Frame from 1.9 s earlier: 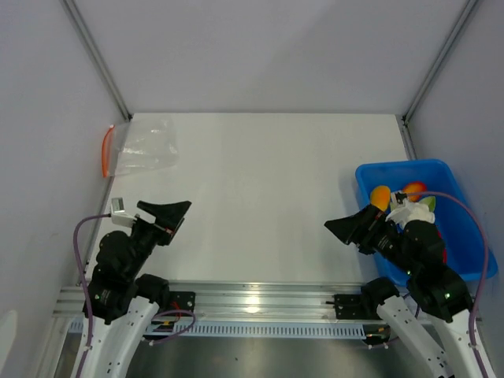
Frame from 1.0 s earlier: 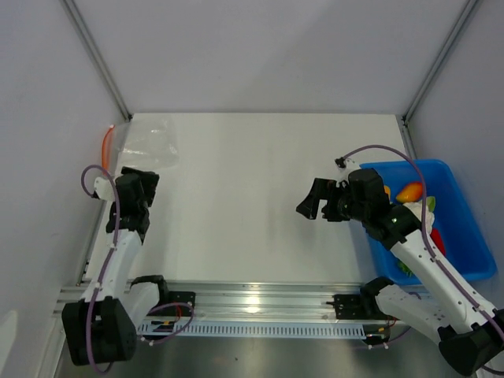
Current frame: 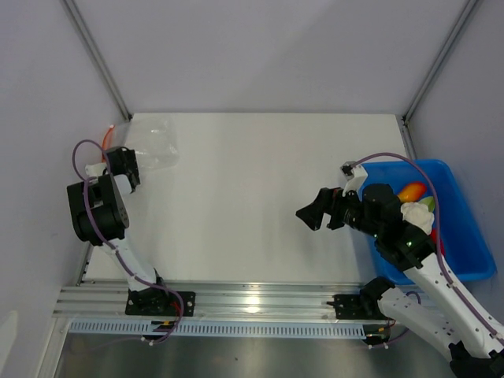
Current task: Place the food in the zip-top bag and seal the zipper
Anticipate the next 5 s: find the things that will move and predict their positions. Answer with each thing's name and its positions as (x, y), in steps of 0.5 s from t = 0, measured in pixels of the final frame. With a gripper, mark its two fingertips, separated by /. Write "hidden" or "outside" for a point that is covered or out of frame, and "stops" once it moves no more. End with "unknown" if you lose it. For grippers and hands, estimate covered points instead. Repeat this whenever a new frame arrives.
clear zip-top bag with orange zipper: (140, 147) (143, 139) (163, 146) (221, 181) (254, 214) (260, 223) stops
robot's left gripper: (135, 173)/(131, 154) (137, 158)/(137, 158) (154, 152)/(154, 152) (213, 173)/(213, 173) (241, 231)/(252, 228) (219, 199)/(234, 201) (211, 192)/(227, 188) (224, 191)/(236, 186) (215, 202)/(224, 197) (215, 222)/(225, 214) (226, 228)/(232, 221)
robot's right gripper: (297, 212)/(319, 207) (297, 213)/(319, 207) (304, 214)/(331, 213) (298, 216)/(326, 216) (291, 222)/(319, 222) (297, 225)/(325, 225) (303, 229)/(330, 229) (304, 234)/(332, 234) stops

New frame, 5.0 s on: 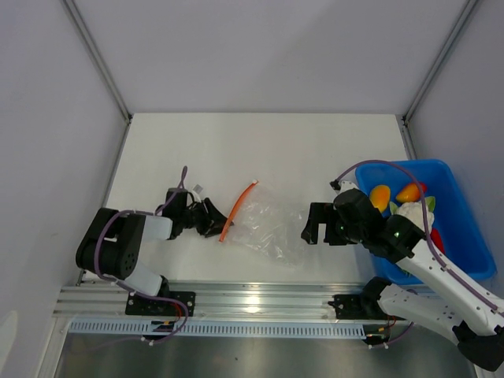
clear zip-top bag with orange zipper: (263, 224) (262, 221) (237, 197) (232, 202) (247, 220) (258, 220) (260, 219) (262, 219) (258, 222) (250, 231) (248, 234)
robot's left gripper: (227, 229)/(233, 223) (232, 221)/(232, 221) (220, 197)/(220, 197) (220, 203)/(220, 203) (240, 216)/(240, 216) (243, 216)/(243, 216) (247, 222)/(247, 222) (255, 228)/(255, 228) (255, 235)/(260, 237) (240, 231)/(255, 238) (260, 231)/(268, 234)
robot's right gripper: (303, 235)/(330, 234) (303, 234)/(331, 234) (291, 216)/(322, 214) (263, 196)/(290, 199) (246, 193)/(272, 198) (262, 213)/(287, 219) (269, 214)/(294, 220) (279, 221)/(295, 227) (282, 221)/(282, 221) (270, 226)/(270, 226) (271, 227)/(271, 227)

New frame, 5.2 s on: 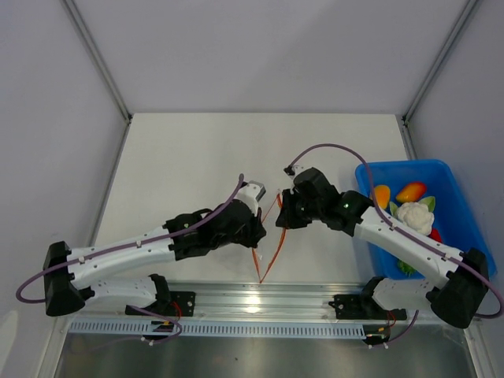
clear zip-top bag with orange zipper: (247, 235) (251, 236) (255, 235) (258, 229) (259, 228) (260, 231) (263, 234) (265, 235) (266, 235) (268, 234) (277, 231)
white cauliflower with green leaves: (414, 217) (414, 217) (414, 217) (414, 217) (414, 217) (414, 217) (414, 217) (414, 217) (414, 217) (408, 210) (374, 178)
robot's left gripper: (265, 232)/(265, 232) (265, 217)/(265, 217) (265, 226)/(265, 226) (271, 217)/(271, 217) (270, 216)/(270, 216) (268, 221)/(268, 221) (269, 225)/(269, 225) (271, 226)/(271, 226) (271, 226)/(271, 226) (271, 227)/(271, 227) (279, 218)/(279, 218)
robot's right gripper: (277, 224)/(277, 224) (295, 228)/(295, 228) (296, 230)/(303, 228) (302, 213)/(331, 213) (373, 180)/(398, 200) (404, 196)/(422, 221) (410, 202)/(424, 227) (408, 202)/(422, 226) (411, 208)/(421, 224) (407, 211)/(407, 212) (378, 171)/(380, 173)

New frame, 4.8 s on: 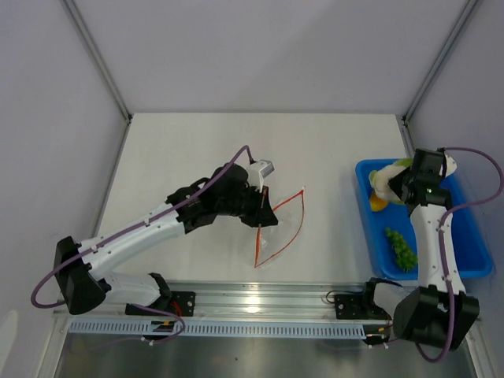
clear zip-top bag with orange zipper: (275, 230) (282, 232) (283, 231) (282, 228) (282, 226) (282, 225) (281, 215) (281, 205) (271, 216) (270, 216) (268, 211)
white cauliflower with green leaves: (392, 181) (334, 171) (309, 181) (297, 200) (286, 216) (288, 215) (286, 218) (288, 211) (276, 226) stops
robot's left gripper: (277, 221)/(277, 221) (285, 219)/(285, 219) (289, 220)/(289, 220) (287, 218)/(287, 218) (284, 215)/(284, 215) (284, 213)/(284, 213) (283, 204)/(283, 204) (285, 199)/(285, 199) (279, 202)/(279, 202) (279, 202)/(279, 202) (276, 198)/(276, 198)
robot's right gripper: (394, 183)/(395, 185) (336, 165)/(338, 165) (287, 205)/(289, 202) (286, 208)/(288, 205) (291, 219)/(294, 216) (294, 217)/(298, 214) (287, 230)/(304, 220) (293, 236)/(311, 228) (292, 235)/(308, 228) (287, 229)/(302, 224) (300, 230)/(314, 229)

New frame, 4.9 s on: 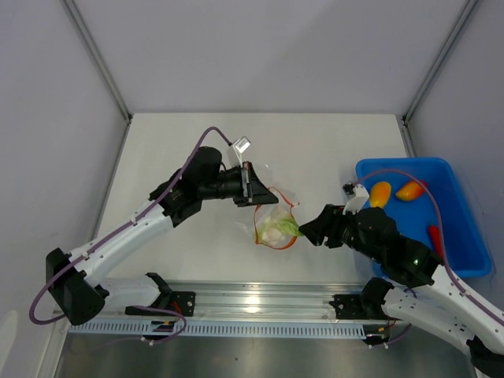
clear zip-top bag with orange zipper: (270, 213) (264, 206) (265, 207) (267, 208) (271, 213) (271, 217) (265, 224) (261, 230) stops
white cauliflower with green leaves: (276, 227) (273, 219) (276, 220) (278, 220) (277, 223) (270, 225) (259, 233) (255, 236) stops
robot's left gripper: (278, 200)/(278, 200) (272, 193)/(272, 193) (273, 191)/(273, 191) (275, 193)/(275, 193) (270, 200)/(270, 200) (262, 210)/(262, 210) (258, 208)/(258, 208) (255, 208)/(255, 208) (253, 212)/(253, 212) (259, 214)/(259, 214) (264, 218)/(264, 218)
robot's right gripper: (300, 228)/(314, 226) (297, 238)/(308, 239) (290, 233)/(297, 234) (288, 229)/(291, 229) (295, 216)/(295, 216) (287, 214)/(287, 214) (283, 206)/(303, 205) (339, 145)/(363, 156) (413, 184)/(424, 206) (422, 199)/(434, 221) (425, 221)/(439, 241)

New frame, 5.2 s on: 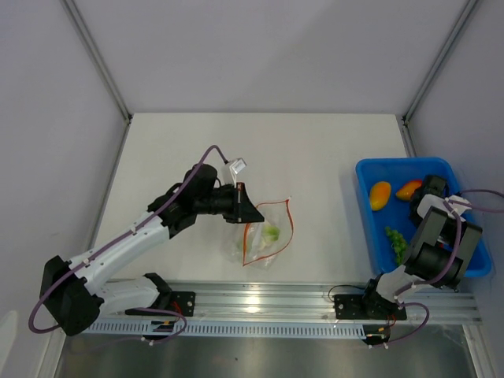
clear zip-top bag with orange zipper: (262, 234) (262, 234) (261, 235) (261, 236) (260, 236) (264, 238) (271, 237) (275, 234) (274, 238) (268, 240) (264, 242)
white cauliflower with green leaves: (259, 237) (259, 237) (259, 237) (259, 238) (258, 239) (263, 241) (268, 241) (272, 239) (274, 243) (268, 246) (264, 248)
red chili pepper: (437, 245) hidden hidden hidden (407, 214) (366, 190) (317, 195) (286, 214) (282, 232) (278, 249) (276, 261)
robot's left gripper: (263, 218)/(263, 218) (263, 220)/(263, 220) (263, 220)/(263, 220) (262, 223)/(262, 223) (261, 222)/(261, 222) (264, 219)/(264, 219) (268, 210)/(268, 210) (273, 206)/(273, 206) (274, 215)/(274, 215) (271, 216)/(271, 216) (269, 218)/(269, 218)
robot's right gripper: (423, 228)/(438, 247) (428, 226)/(444, 244) (430, 228)/(442, 240) (424, 224)/(429, 228) (418, 208)/(423, 212) (371, 171)/(377, 174) (310, 172)/(315, 174) (275, 205)/(279, 202) (271, 228)/(272, 222) (275, 249)/(276, 231) (278, 245)/(285, 226)

